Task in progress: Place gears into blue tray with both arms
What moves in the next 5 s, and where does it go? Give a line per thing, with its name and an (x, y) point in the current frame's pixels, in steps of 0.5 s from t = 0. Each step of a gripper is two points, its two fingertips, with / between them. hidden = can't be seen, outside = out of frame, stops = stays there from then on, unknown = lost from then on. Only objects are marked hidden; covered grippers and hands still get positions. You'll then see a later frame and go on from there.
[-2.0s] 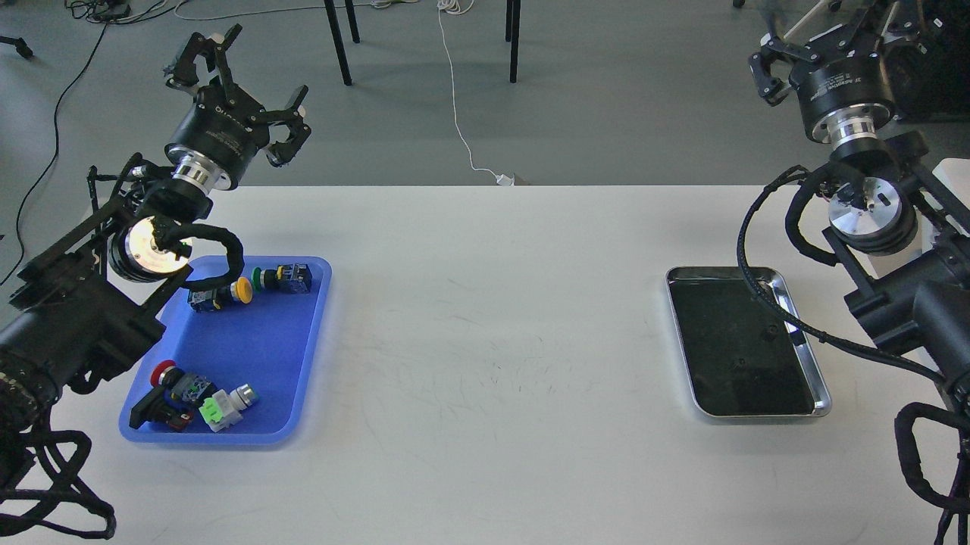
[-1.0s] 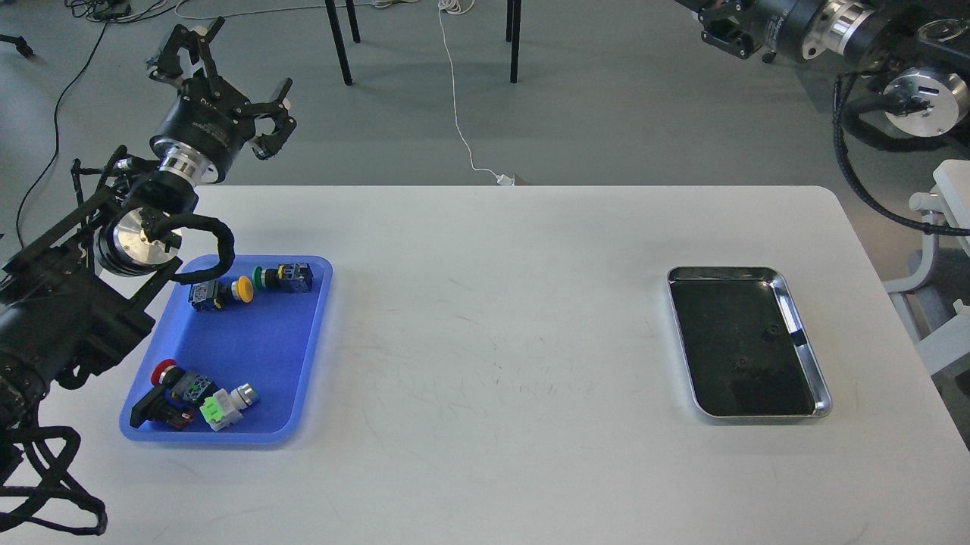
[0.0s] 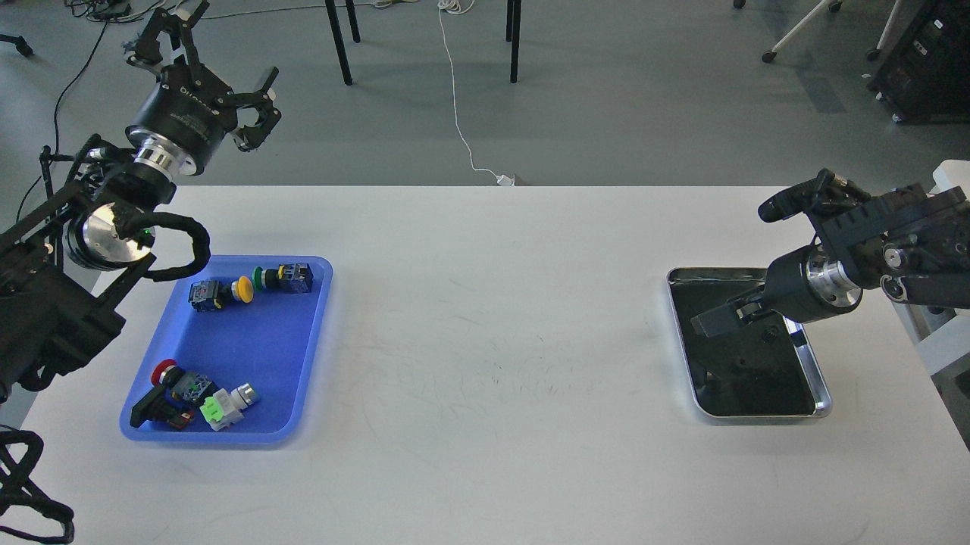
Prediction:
small black gear: (741, 363) (741, 363) (741, 363) (741, 363) (739, 365) (738, 366) (714, 331) (512, 342) (505, 338) (507, 345) (507, 346)
robot's left gripper: (205, 12)/(270, 70) (229, 19)/(293, 76) (215, 18)/(279, 75) (206, 17)/(272, 74) (198, 16)/(264, 73) (196, 16)/(262, 73) (193, 15)/(259, 72) (183, 7)/(250, 66) (159, 6)/(228, 66) stops
robot's right gripper: (701, 328)/(744, 309) (716, 353)/(745, 337) (713, 359)/(736, 346) (723, 363)/(745, 348) (723, 368)/(742, 356) (732, 369)/(740, 363) (715, 334)/(721, 330) (510, 337)/(515, 332) (495, 337)/(501, 333) (501, 348)/(511, 342) (492, 348)/(524, 329)

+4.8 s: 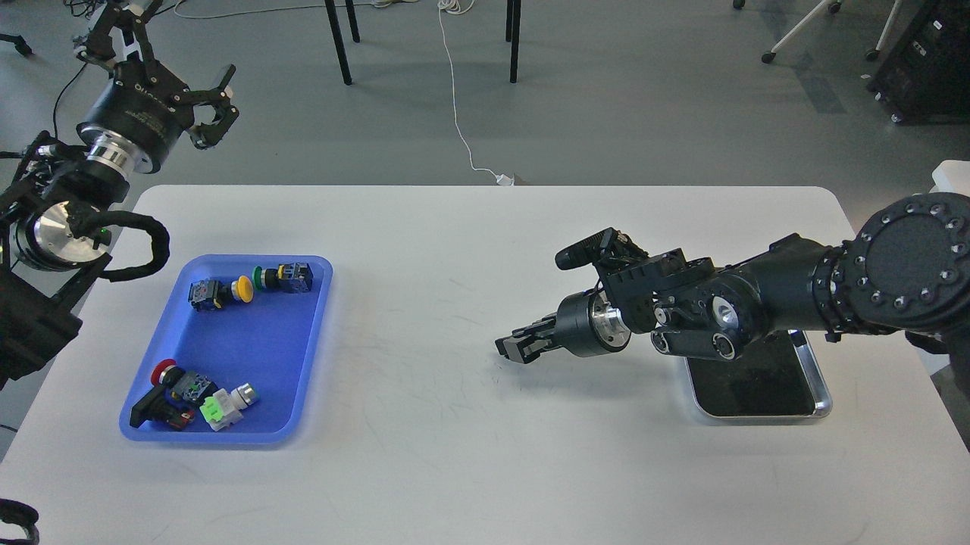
small black gear: (508, 347) (506, 345) (505, 344) (505, 344) (505, 344) (505, 344) (505, 344) (436, 293) (284, 307) (213, 336) (208, 341)
robot's left gripper: (155, 7)/(224, 67) (153, 7)/(221, 68) (250, 20)/(276, 90) (490, 186)/(450, 193) (536, 346)/(505, 307) (539, 348)/(520, 327) (516, 349)/(506, 336) (473, 311)/(468, 306) (262, 309)/(257, 305) (222, 337)/(194, 323) (222, 242)/(173, 242)
robot's right gripper: (497, 351)/(522, 337) (423, 272)/(467, 263) (613, 65)/(623, 113) (772, 80)/(723, 140) (812, 156)/(741, 204) (861, 196)/(785, 239) (868, 191)/(790, 233) (878, 183)/(799, 226) (882, 180)/(802, 223) (878, 175)/(798, 219) (912, 158)/(829, 207)

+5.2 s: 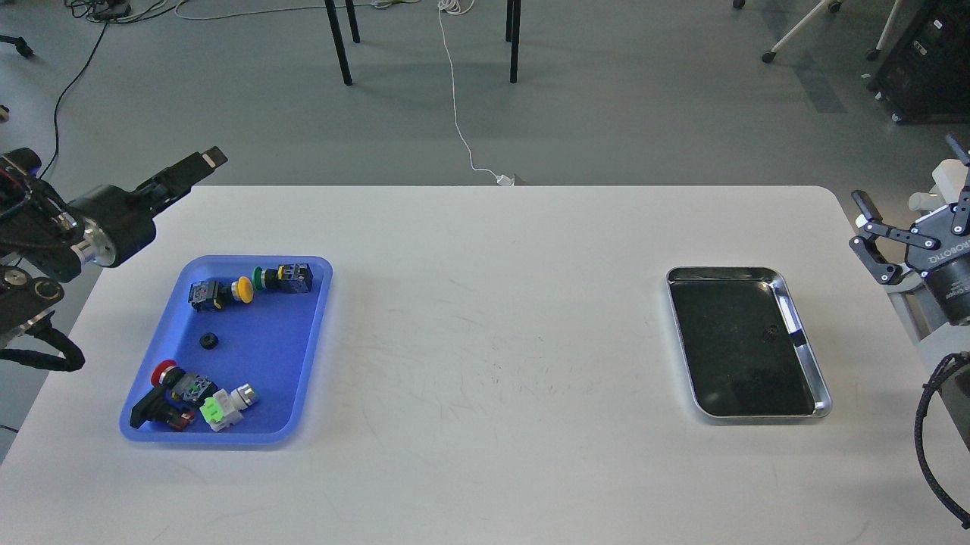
small black gear: (771, 330) (771, 330) (771, 330) (771, 330) (771, 330) (771, 330) (771, 331) (771, 334) (769, 341) (762, 337) (691, 306)
robot's left gripper: (215, 149)/(183, 178) (182, 4)/(229, 73) (191, 3)/(256, 65) (201, 10)/(267, 69) (199, 12)/(266, 71) (191, 19)/(257, 77) (178, 18)/(245, 77) stops
robot's right gripper: (949, 135)/(863, 188) outside/(911, 107) (758, 173)/(777, 208) (740, 293)/(787, 279) (761, 325)/(799, 300) (747, 337)/(778, 311) (743, 336)/(768, 315) (752, 342)/(778, 320) (757, 341)/(766, 333) (759, 341)/(768, 334) (659, 307)/(667, 300)

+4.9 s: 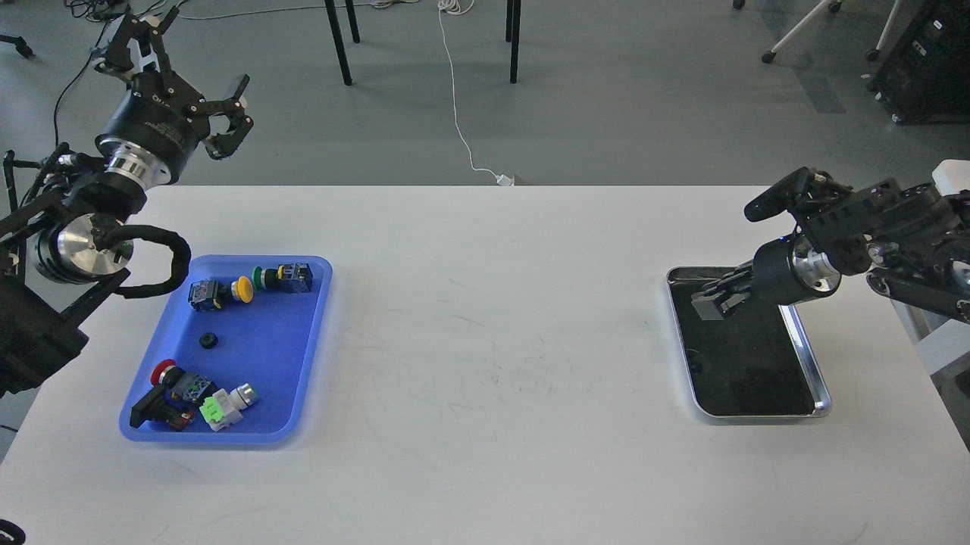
small black gear: (717, 303) (566, 319) (518, 331) (522, 335) (523, 336) (523, 336) (523, 336) (523, 336) (523, 336) (523, 336) (506, 300)
robot's left gripper: (170, 18)/(238, 77) (167, 18)/(234, 77) (150, 13)/(219, 74) (148, 15)/(217, 75) outside/(220, 56) (433, 24)/(428, 89) (583, 241)/(537, 226) (556, 332)/(528, 300) (543, 338)/(527, 320) (531, 341)/(518, 327) (529, 327)/(523, 320)
robot's right gripper: (686, 304)/(694, 297) (536, 321)/(544, 315) (517, 329)/(526, 323) (506, 338)/(532, 322) (508, 204)/(547, 207) (714, 126)/(710, 175) (828, 115)/(773, 172) (862, 175)/(797, 222) (872, 169)/(805, 216) (873, 162)/(805, 210) (872, 158)/(804, 206)

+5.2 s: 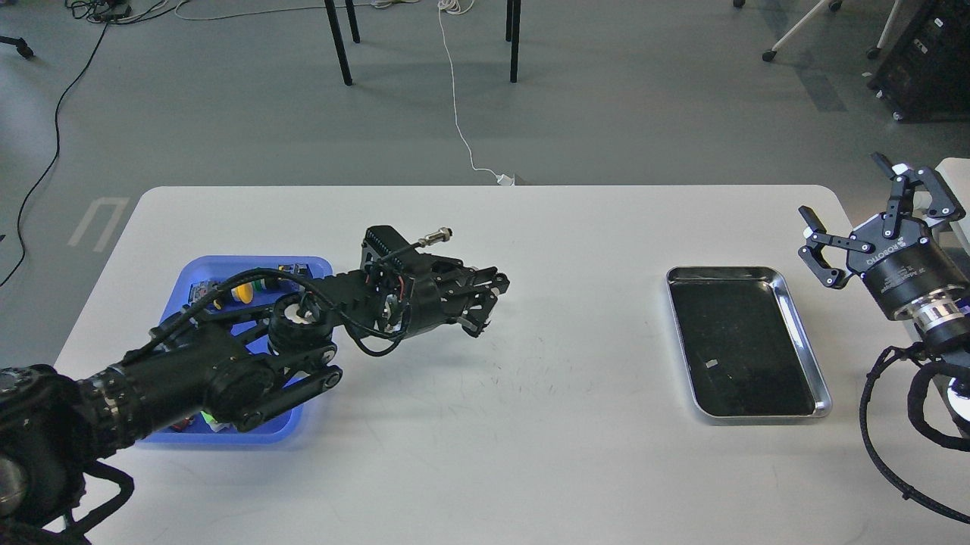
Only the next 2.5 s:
small black gear: (497, 280) (289, 306) (255, 336) (257, 340) stops
robot's left gripper: (502, 282)/(494, 275) (302, 305)/(294, 299) (263, 340)/(247, 329) (269, 338)/(230, 314) (266, 108)/(250, 149) outside/(241, 52)
robot's right gripper: (876, 155)/(808, 204) (879, 153)/(809, 201) (877, 145)/(807, 196) (891, 140)/(821, 192) (936, 60)/(853, 116) (889, 7)/(802, 61)

